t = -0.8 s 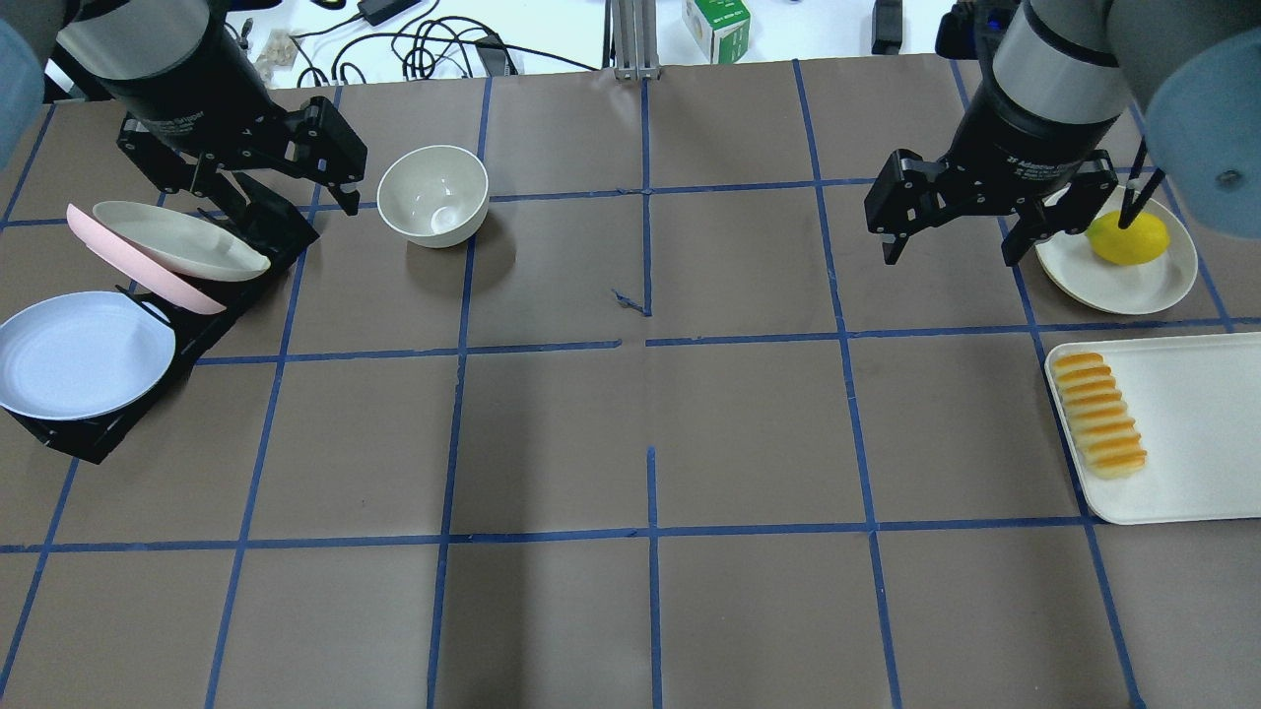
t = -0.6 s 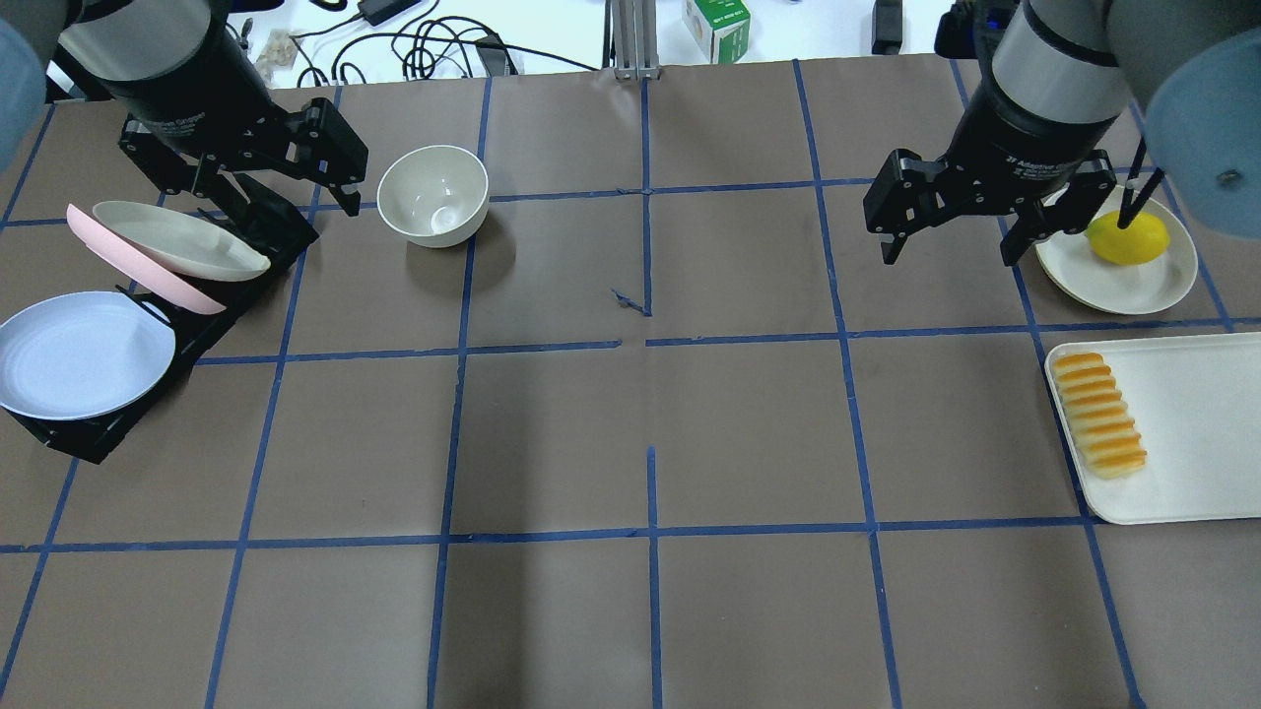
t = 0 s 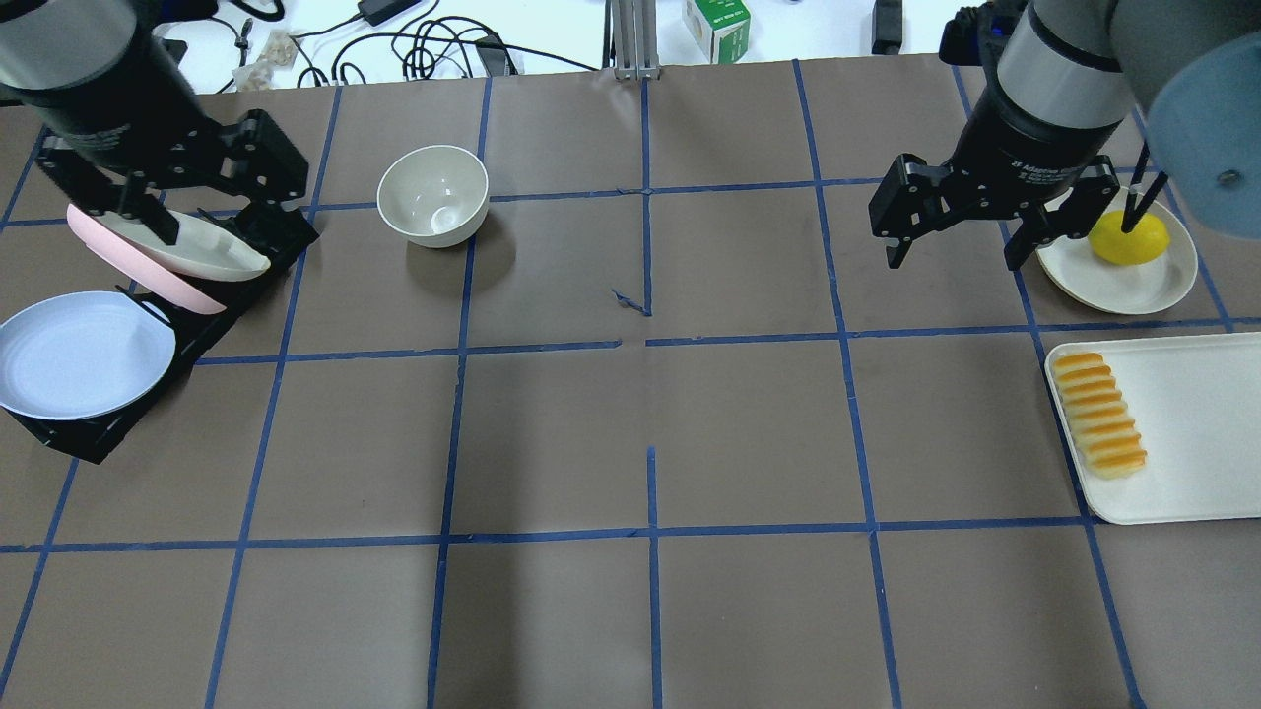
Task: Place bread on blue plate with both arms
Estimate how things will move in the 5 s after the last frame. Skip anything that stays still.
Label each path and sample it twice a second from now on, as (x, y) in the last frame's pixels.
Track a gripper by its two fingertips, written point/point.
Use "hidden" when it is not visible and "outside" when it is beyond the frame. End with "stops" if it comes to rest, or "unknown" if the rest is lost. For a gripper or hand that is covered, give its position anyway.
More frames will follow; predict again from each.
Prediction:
light blue plate: (83, 354) (83, 354) (83, 354) (83, 354) (83, 354) (83, 354) (81, 354) (54, 354) (29, 371) (188, 360) (433, 335)
ridged golden bread loaf: (1099, 414) (1099, 414) (1099, 414) (1099, 414) (1099, 414) (1099, 414) (1099, 414) (1105, 412) (1119, 397) (1108, 352) (1051, 322)
robot's left gripper: (180, 233)/(292, 223) outside/(46, 271) outside outside/(16, 351) outside/(32, 361) outside/(14, 377) outside outside outside (63, 400)/(63, 400) (375, 351)/(375, 351)
robot's right gripper: (895, 259)/(1004, 262) (904, 261)/(1013, 264) (1023, 284)/(1127, 286) (1104, 324)/(1194, 316) (1112, 378)/(1191, 371) (1083, 398)/(1157, 396) (1071, 404)/(1143, 406) (1087, 408)/(1120, 409) (1124, 375)/(1136, 375) (1115, 328)/(1124, 328) (1043, 311)/(1052, 312)

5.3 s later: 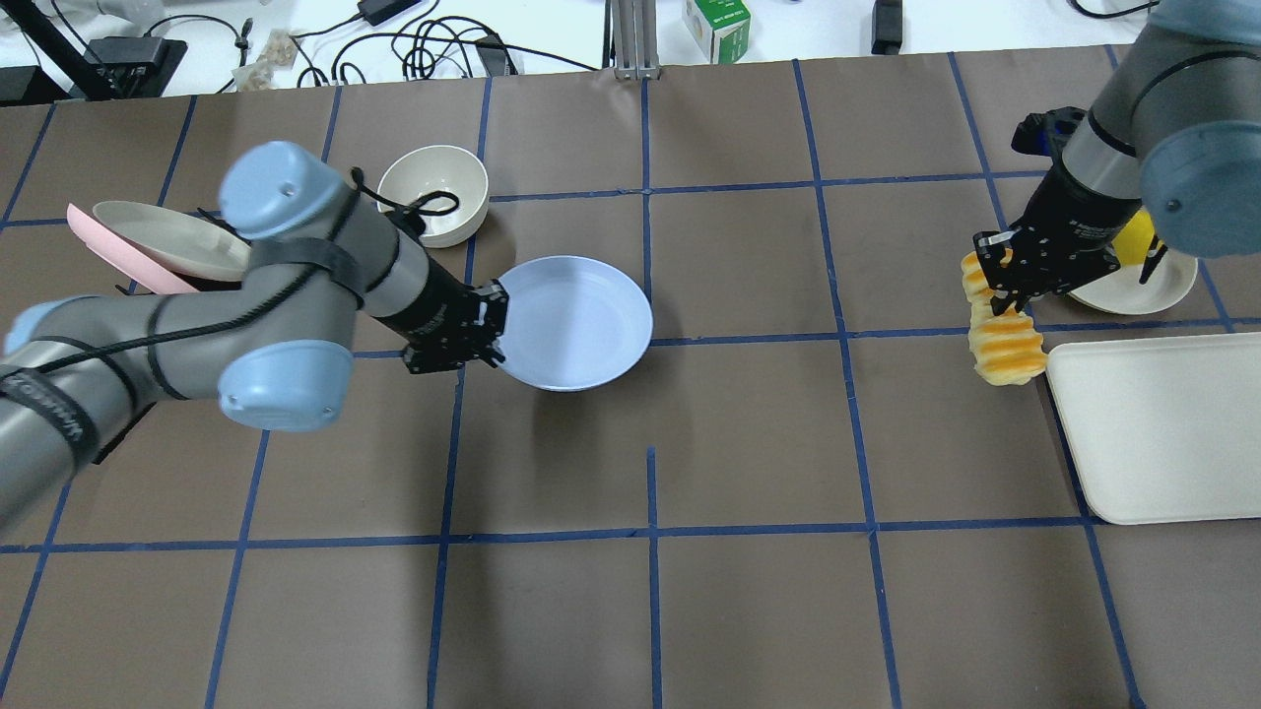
light blue plate: (569, 323) (649, 367) (655, 386) stops
ridged golden bread loaf: (1003, 319) (927, 307) (850, 303) (755, 315) (671, 343) (653, 381) stops
robot's left gripper: (506, 359)/(506, 359) (589, 401)/(589, 401) (576, 406)/(583, 403) (470, 354)/(537, 333) (350, 282)/(440, 273) (271, 239)/(371, 236) (271, 229)/(373, 232) (257, 226)/(360, 227) (249, 224)/(354, 222) stops
robot's right gripper: (993, 310)/(1001, 311) (920, 296)/(929, 297) (835, 288)/(843, 289) (730, 285)/(738, 286) (652, 331)/(659, 332) (643, 372)/(650, 372) (639, 381)/(662, 384) (613, 359)/(683, 370) (657, 282)/(735, 300) (809, 218)/(902, 237) (887, 207)/(995, 220)

